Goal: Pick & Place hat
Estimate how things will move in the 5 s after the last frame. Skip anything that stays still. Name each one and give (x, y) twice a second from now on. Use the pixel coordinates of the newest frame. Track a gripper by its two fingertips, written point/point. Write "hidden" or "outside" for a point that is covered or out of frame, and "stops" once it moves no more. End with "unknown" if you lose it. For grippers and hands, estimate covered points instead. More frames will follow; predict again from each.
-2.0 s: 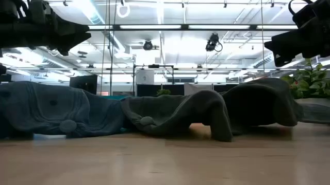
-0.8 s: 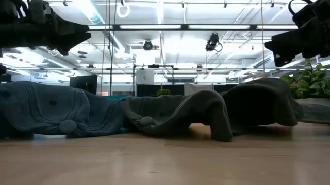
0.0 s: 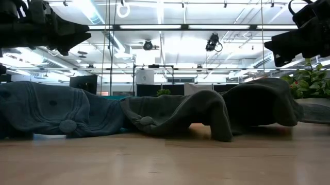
robot's left gripper: (91, 35)/(89, 29) (91, 35)/(89, 29) (89, 27)/(87, 20) (89, 24)/(86, 16) (100, 20)/(98, 13) (106, 34)/(105, 28) (107, 32)/(106, 26) (109, 24)/(108, 17) (109, 24)/(108, 17) (108, 27)/(107, 21) (108, 30)/(107, 24)
robot's right gripper: (272, 39)/(265, 44) (272, 39)/(265, 44) (272, 39)/(265, 44) (269, 40)/(263, 45) (270, 13)/(264, 19) (255, 33)/(255, 37) (260, 6)/(255, 19) outside/(231, 13) (237, 76)/(244, 86) (252, 59)/(261, 65) (254, 93)/(264, 96)

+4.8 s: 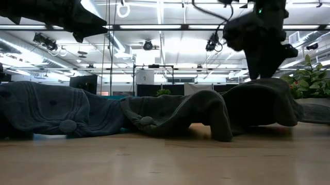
black baseball cap: (268, 104) (268, 104) (269, 105) (259, 90) (233, 56) (216, 58) (213, 83) (221, 93) (224, 99) (225, 105) (226, 109)
gray baseball cap: (179, 114) (179, 114) (179, 114) (169, 113) stops
blue denim baseball cap: (59, 109) (59, 109) (59, 109) (49, 108) stops
translucent orange plastic bin: hidden hidden hidden (218, 110) (218, 110) (218, 110) (218, 110) (221, 110) (223, 110) stops
robot's right gripper: (252, 81)/(261, 85) (252, 95)/(262, 98) (255, 96)/(259, 97) (247, 81)/(247, 81) (224, 37)/(224, 37) (211, 50)/(211, 50) (209, 71)/(209, 71) (215, 80)/(215, 80) (208, 79)/(208, 79) (213, 80)/(212, 80) (208, 79)/(205, 77)

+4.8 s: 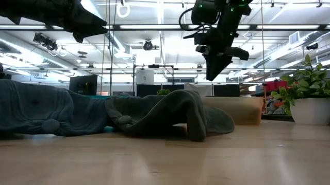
gray baseball cap: (169, 115) (169, 115) (169, 115) (169, 115) (169, 115) (169, 115) (170, 115) (172, 115) (176, 112) (237, 41) (231, 68)
robot's left gripper: (108, 30)/(106, 24) (108, 30)/(106, 24) (110, 24)/(107, 17) (112, 12)/(107, 2) (114, 15)/(110, 5) stops
robot's right gripper: (210, 79)/(207, 78) (206, 73)/(201, 70) (195, 41)/(194, 44) (214, 40)/(213, 44) (193, 47)/(195, 52) (182, 55)/(184, 63) (170, 87)/(174, 90) (174, 107)/(177, 107) (178, 100)/(178, 100) (215, 33)/(214, 33) (214, 51)/(214, 51)

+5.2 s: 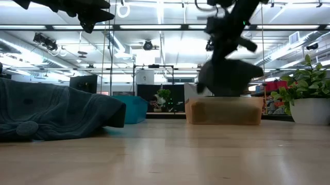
gray baseball cap: (228, 78) (219, 68) (219, 71) (227, 87) (226, 91) (223, 95) (218, 94) stops
robot's left gripper: (114, 16)/(110, 7) (114, 17)/(110, 7) (114, 17)/(110, 7) (114, 17)/(109, 7) (114, 17)/(109, 7) (114, 17)/(109, 7) (114, 17)/(109, 7) (114, 18)/(111, 9) outside (70, 31)/(63, 17) (70, 24)/(67, 13)
robot's right gripper: (212, 64)/(212, 64) (208, 69)/(207, 69) (208, 57)/(208, 57) (215, 83)/(215, 83) (207, 80)/(206, 80) (207, 80)/(206, 79) (202, 76)/(200, 75) (184, 38)/(183, 38) (189, 32)/(188, 35) (192, 35)/(190, 37) (193, 36)/(191, 39)

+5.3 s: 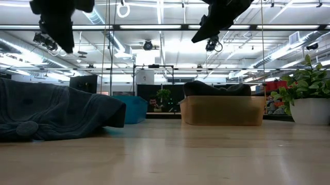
blue denim baseball cap: (49, 110) (49, 110) (52, 114) (61, 49) (78, 63) (95, 77) (107, 89) (101, 90) (107, 94) (125, 99) hidden
blue plastic bin: (107, 109) (107, 109) (107, 109) (107, 109) (107, 109) (107, 109) (106, 109) (103, 109) (109, 109) (123, 109) (123, 109)
robot's left gripper: (72, 53)/(73, 48) (61, 88)/(61, 86) (55, 104)/(54, 104) (89, 48)/(89, 48) (115, 57)/(115, 57) (120, 67)/(120, 67) (117, 84)/(117, 84) (107, 84)/(107, 84) (121, 89)/(121, 89) (132, 90)/(131, 90) (122, 89)/(119, 91)
robot's right gripper: (195, 38)/(192, 40) (196, 39)/(193, 41) (196, 39)/(194, 42) (197, 40)/(194, 42) (197, 40)/(194, 42) (199, 42)/(196, 44) (202, 44)/(199, 47) stops

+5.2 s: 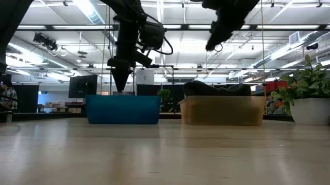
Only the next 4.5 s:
black baseball cap: (224, 110) (224, 110) (224, 110) (224, 110) (224, 110) (224, 110) (224, 110) (222, 110) (218, 110) (217, 110)
gray baseball cap: (218, 94) (218, 94) (218, 94) (218, 94) (218, 94) (218, 94) (218, 94) (215, 95) (213, 95) (211, 96)
dark blue baseball cap: hidden hidden hidden hidden hidden hidden (291, 54) (238, 50) (189, 61) (160, 68)
translucent orange plastic bin: (223, 110) (223, 110) (223, 110) (223, 110) (223, 110) (223, 110) (223, 110) (221, 110) (218, 110) (216, 110)
robot's left gripper: (122, 89)/(120, 90) (124, 51)/(123, 51) (116, 29)/(117, 28) (116, 30)/(116, 29) (115, 31)/(116, 30) (115, 31)/(116, 30) (113, 30)/(113, 28) (128, 13)/(126, 8) (143, 22)/(141, 17) (151, 27)/(149, 22)
robot's right gripper: (208, 44)/(206, 47) (250, 16)/(246, 25) (324, 48)/outside outside outside outside (279, 48)/(279, 48) (205, 47)/(205, 47) (166, 53)/(166, 53) (162, 61)/(162, 61)

